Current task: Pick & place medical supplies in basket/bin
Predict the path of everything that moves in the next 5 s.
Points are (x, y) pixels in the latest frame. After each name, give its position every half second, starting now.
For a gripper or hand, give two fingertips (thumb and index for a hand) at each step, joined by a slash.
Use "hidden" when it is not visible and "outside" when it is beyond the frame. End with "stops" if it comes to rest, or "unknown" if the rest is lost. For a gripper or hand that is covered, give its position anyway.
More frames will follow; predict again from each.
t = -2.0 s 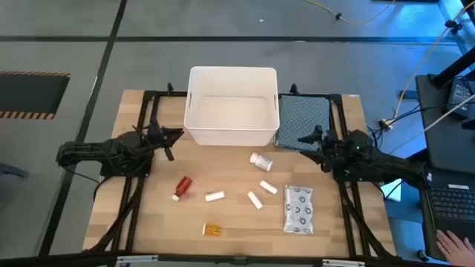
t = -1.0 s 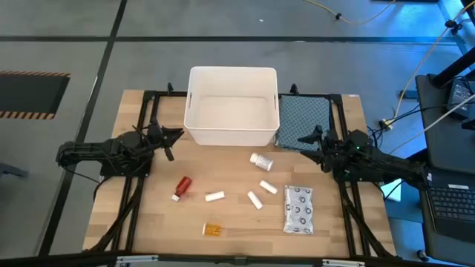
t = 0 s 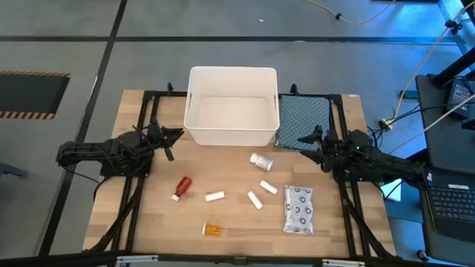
robot's left gripper: (183, 130)/(184, 132) (183, 130)/(184, 132) (183, 129)/(184, 131) (183, 129)/(184, 131) (183, 129)/(184, 131) (185, 132)/(186, 137) (179, 123)/(183, 128) (177, 121)/(183, 127) (181, 124)/(185, 132) (174, 118)/(177, 129) (194, 131)/(194, 143)
robot's right gripper: (301, 152)/(298, 140) (300, 146)/(299, 136) (302, 131)/(303, 125) stops

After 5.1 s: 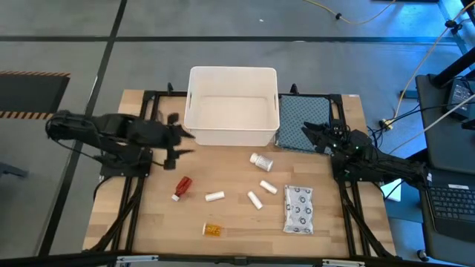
red bottle with white cap: (182, 188) (182, 188) hidden hidden hidden hidden (223, 152) hidden hidden hidden hidden
robot's left gripper: (195, 139)/(195, 150) (178, 177)/(185, 184) (170, 192)/(179, 197) (170, 193)/(179, 197) (174, 196)/(183, 200) (177, 197)/(182, 199) (215, 186)/(218, 189) (231, 127)/(233, 132) (223, 89)/(224, 95) (219, 77)/(216, 82) (219, 79)/(214, 82)

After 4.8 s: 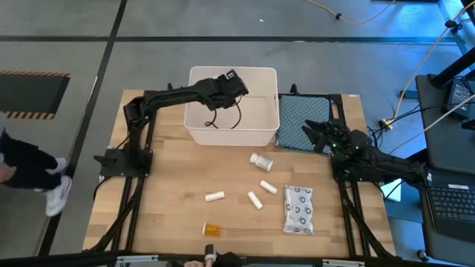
red bottle with white cap: hidden (219, 82) (220, 89) (220, 98) (220, 103) stops
hand on the left: (210, 258)/(199, 263) (206, 260)/(195, 265) (218, 255)/(209, 262) (223, 254)/(215, 259) (223, 254)/(215, 259) (222, 256)/(212, 261) outside outside outside outside outside
robot's left gripper: (219, 79)/(215, 82) (217, 76)/(212, 79) (219, 83)/(214, 86) (220, 93)/(215, 95) (221, 93)/(214, 96) (222, 89)/(215, 92) (208, 61)/(206, 67) (206, 98)/(208, 104) (225, 151)/(224, 159) (228, 201)/(226, 209) (232, 220)/(228, 229)

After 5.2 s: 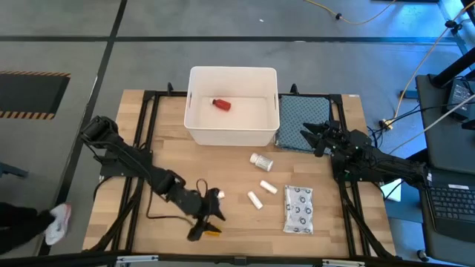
amber pill bottle: (212, 230) (212, 230) (212, 230) (212, 230) (212, 230) (212, 230) (212, 230) (212, 228) (223, 191) (234, 154) (233, 117)
robot's left gripper: (225, 222)/(221, 233) (216, 227)/(212, 238) (216, 229)/(212, 240) (217, 227)/(212, 242) (217, 225)/(214, 241) (216, 223)/(214, 239) (208, 221)/(207, 236) (208, 221)/(207, 234) (212, 223)/(212, 234) (234, 168)/(236, 180) (231, 109)/(234, 119)

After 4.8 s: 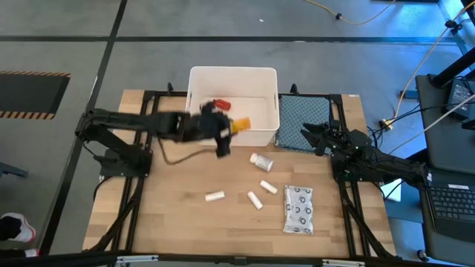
amber pill bottle: (237, 127) (227, 102) (220, 105) (219, 109) (218, 113) stops
robot's left gripper: (233, 122)/(237, 133) (224, 98)/(227, 108) (218, 103)/(219, 111) (217, 111)/(217, 119) (215, 108)/(215, 117) (213, 97)/(214, 108) (220, 89)/(222, 102) (237, 131)/(235, 145) (258, 157)/(257, 169) (258, 153)/(257, 164) (258, 158)/(257, 168)
robot's right gripper: (301, 131)/(303, 125) (301, 131)/(303, 125) (302, 127)/(305, 121) (302, 127)/(305, 121) (302, 127)/(305, 121) (302, 127)/(305, 121) (302, 127)/(305, 121) (299, 137)/(301, 129) (298, 140)/(299, 133) stops

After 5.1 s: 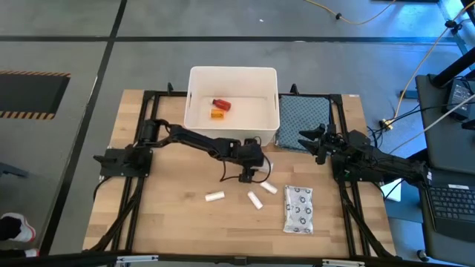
clear bottle with white cap: (262, 165) (259, 165) (259, 165) (256, 140) (232, 102) (223, 108) (220, 117) (218, 120) stops
robot's left gripper: (258, 159)/(257, 169) (253, 161)/(252, 171) (255, 164)/(254, 172) (254, 135)/(255, 146) (226, 95)/(229, 105) (219, 106)/(220, 115) (216, 117)/(215, 125) (213, 116)/(213, 124) (209, 114)/(209, 124) (212, 97)/(211, 108) (223, 97)/(224, 110)
robot's right gripper: (298, 141)/(299, 133) (298, 141)/(299, 133) (298, 141)/(299, 133) (298, 140)/(299, 133) (300, 134)/(302, 127) stops

